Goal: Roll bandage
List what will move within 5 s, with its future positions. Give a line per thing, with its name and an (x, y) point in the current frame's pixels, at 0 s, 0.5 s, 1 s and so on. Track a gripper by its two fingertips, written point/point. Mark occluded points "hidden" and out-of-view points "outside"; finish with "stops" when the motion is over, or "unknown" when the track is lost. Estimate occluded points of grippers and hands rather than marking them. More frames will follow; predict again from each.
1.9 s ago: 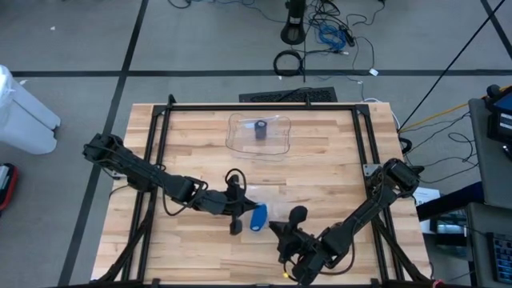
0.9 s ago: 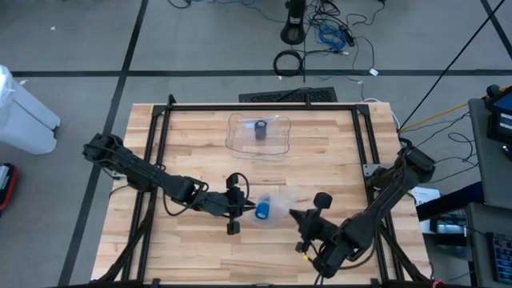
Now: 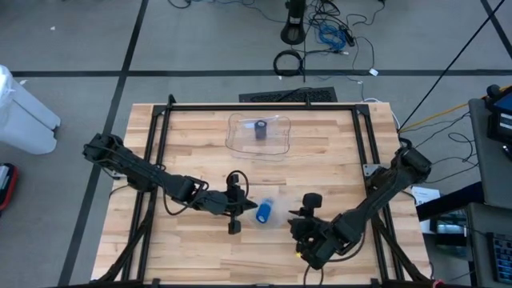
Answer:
blue bandage roll: (263, 212) (261, 214) (262, 210) (261, 202) (263, 205) (266, 207) (277, 209) (287, 211) (294, 214) (294, 218) (295, 218)
clear plastic bag: (267, 213) (265, 214) (261, 211) (261, 206) (262, 207) (265, 208) (274, 208) (283, 207) (285, 214) (279, 230) (281, 229)
robot's left gripper: (258, 205)/(258, 205) (257, 206)/(257, 206) (257, 197)/(257, 197) (257, 196)/(257, 196) (257, 196)/(257, 196) (256, 195)/(257, 199) (252, 202)/(252, 208) (250, 206)/(250, 212) (255, 203)/(256, 208) (255, 201)/(255, 207) (251, 205)/(251, 210)
robot's right gripper: (288, 218)/(289, 211) (274, 223)/(278, 206) (268, 221)/(274, 204) (267, 208)/(274, 194) (271, 204)/(271, 204) (278, 217)/(278, 217) (288, 217)/(288, 217) (294, 206)/(294, 206) (296, 201)/(296, 201) (286, 213)/(287, 210) (273, 254)/(271, 241)

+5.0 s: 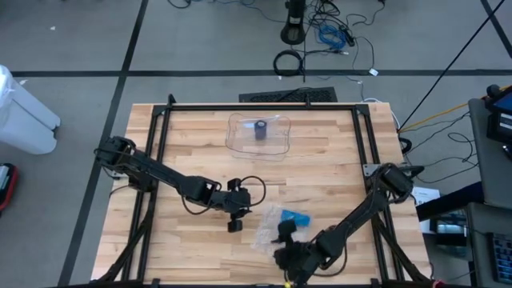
blue bandage roll: (295, 218) (296, 210) (301, 202) (302, 200) (297, 206) (293, 212) (293, 217) (295, 220) (291, 220) (280, 219) (273, 218)
clear plastic bag: (281, 229) (282, 221) (288, 213) (290, 209) (288, 210) (286, 212) (286, 214) (287, 216) (286, 218) (281, 220) (276, 224)
robot's left gripper: (251, 205)/(251, 210) (251, 205)/(251, 210) (251, 205)/(251, 210) (251, 205)/(251, 210) (252, 206)/(252, 211) (264, 195)/(265, 200) (265, 210)/(264, 216) (267, 206)/(266, 218) (268, 213)/(268, 219) (262, 220)/(262, 220) (255, 214)/(255, 214)
robot's right gripper: (273, 254)/(271, 241) (274, 248)/(271, 235) (284, 226)/(284, 225) (284, 231)/(284, 231) (295, 222)/(295, 222) (305, 214)/(305, 214) (308, 214)/(308, 214) (307, 216)/(307, 216) (307, 216)/(307, 216) (309, 218)/(309, 218) (294, 226)/(297, 213)

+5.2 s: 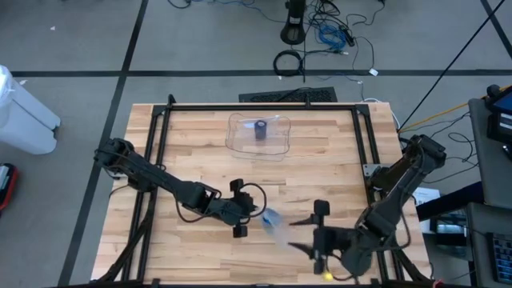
blue bandage roll: (270, 218) (263, 214) (262, 206) (264, 206) (264, 208) (263, 210) (264, 210) (265, 209) stops
clear plastic bag: (274, 226) (266, 222) (262, 210) (262, 206) (262, 207) stops
robot's left gripper: (258, 208)/(258, 208) (255, 205)/(255, 205) (253, 194)/(253, 194) (253, 199)/(253, 200) (250, 212)/(250, 212) (252, 213)/(252, 213) (252, 203)/(252, 210) (252, 206)/(252, 207) (253, 208)/(253, 208) stops
robot's right gripper: (288, 240)/(289, 223) (269, 239)/(270, 223) (255, 224)/(256, 209) (268, 204)/(269, 195) (271, 199)/(271, 199) (276, 202)/(276, 202) (277, 207)/(277, 207) (273, 204)/(273, 204) (261, 231)/(259, 217) (255, 215)/(255, 202) (260, 208)/(260, 208)

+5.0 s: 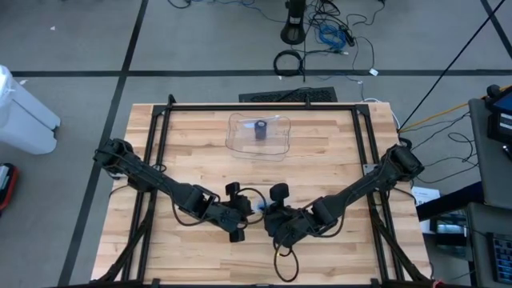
blue bandage roll: (269, 208) (271, 207) (272, 213) (273, 219) (274, 226) (273, 225) (273, 225) (273, 225) (271, 226) (271, 226) (266, 226)
clear plastic bag: (266, 209) (267, 209) (268, 213) (268, 217) (269, 222) stops
robot's left gripper: (254, 211)/(254, 211) (253, 213)/(253, 215) (255, 210)/(255, 211) (255, 206)/(256, 214) (261, 207)/(262, 220) (261, 210)/(261, 216) (260, 217)/(260, 218) (260, 218)/(260, 218) (260, 218)/(260, 218) (259, 219)/(259, 219) (254, 220)/(254, 220)
robot's right gripper: (260, 208)/(260, 208) (270, 211)/(270, 211) (269, 212)/(269, 212) (270, 212)/(270, 212) (271, 214)/(271, 214) (271, 218)/(271, 218) (264, 216)/(264, 213) (267, 228)/(265, 211) (263, 221)/(262, 213) (265, 219)/(264, 219) (273, 218)/(273, 218)

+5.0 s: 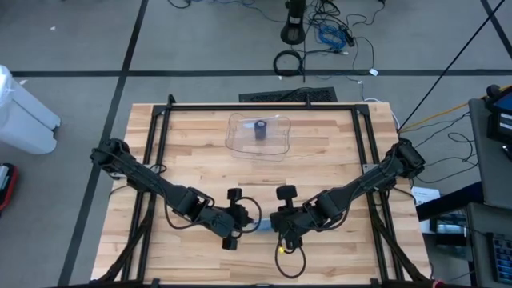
robot's right gripper: (273, 218)/(273, 218) (286, 220)/(286, 220) (287, 227)/(287, 226) (289, 211)/(292, 197) (285, 237)/(285, 223) (257, 225)/(256, 206) (252, 227)/(250, 211) (254, 220)/(254, 216) (257, 217)/(257, 217) (260, 219)/(260, 217) (260, 218)/(260, 212)

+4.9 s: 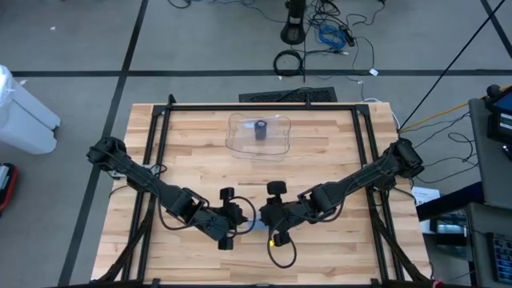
robot's right gripper: (260, 219)/(259, 211) (262, 217)/(262, 214) (262, 219)/(261, 211) (261, 218)/(260, 212) (260, 215)/(260, 215) (261, 218)/(261, 217) (257, 221)/(257, 214) (259, 213)/(259, 213) (267, 219)/(267, 215) (271, 219)/(271, 213) (273, 217)/(273, 213)

